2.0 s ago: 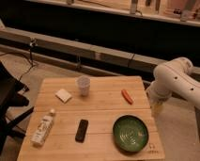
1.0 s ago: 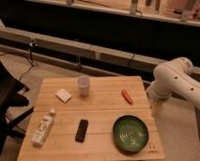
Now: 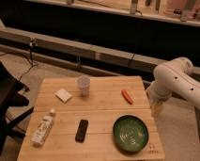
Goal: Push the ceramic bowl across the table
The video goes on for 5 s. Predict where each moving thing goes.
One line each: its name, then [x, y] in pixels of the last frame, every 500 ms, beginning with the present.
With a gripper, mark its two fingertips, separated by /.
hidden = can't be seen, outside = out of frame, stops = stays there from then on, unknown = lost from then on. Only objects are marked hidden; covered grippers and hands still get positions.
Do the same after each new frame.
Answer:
robot's right gripper: [154, 117]/[149, 94] [154, 117]/[149, 95] [155, 120]/[149, 97] [155, 123]/[149, 99] [155, 124]/[149, 101] [153, 121]/[150, 108] [153, 121]/[152, 118] [154, 122]/[153, 120] [153, 125]/[152, 123] [152, 128]/[152, 125] [151, 130]/[151, 127]

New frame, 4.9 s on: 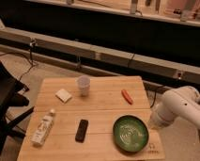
robot's right gripper: [151, 129]/[151, 126] [151, 131]/[150, 128] [148, 132]/[148, 129] [146, 131]/[146, 128] [145, 130]/[145, 128] [144, 130]/[144, 127] [143, 129]/[143, 126] [141, 128]/[142, 126] [141, 128]/[141, 125] [140, 127]/[140, 125] [139, 126]/[140, 124]

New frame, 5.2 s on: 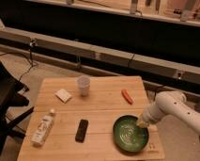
robot's right gripper: [139, 126]/[139, 124] [138, 125]/[138, 123] [138, 125]/[138, 122] [137, 124]/[137, 122] [135, 123]/[136, 121] [134, 122]/[134, 120] [133, 121]/[134, 119] [132, 120]/[132, 118] [131, 119]/[131, 117] [130, 118]/[131, 116] [129, 118]/[129, 116]

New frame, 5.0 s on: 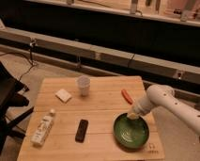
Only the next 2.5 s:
green ceramic bowl: [131, 131] [131, 130] [131, 128] [130, 127] [129, 126] [129, 125]
robot's right gripper: [129, 118]/[129, 116] [128, 117]/[128, 115] [126, 116]/[126, 115] [124, 116]/[125, 114] [123, 116]/[123, 114] [120, 115]/[120, 113]

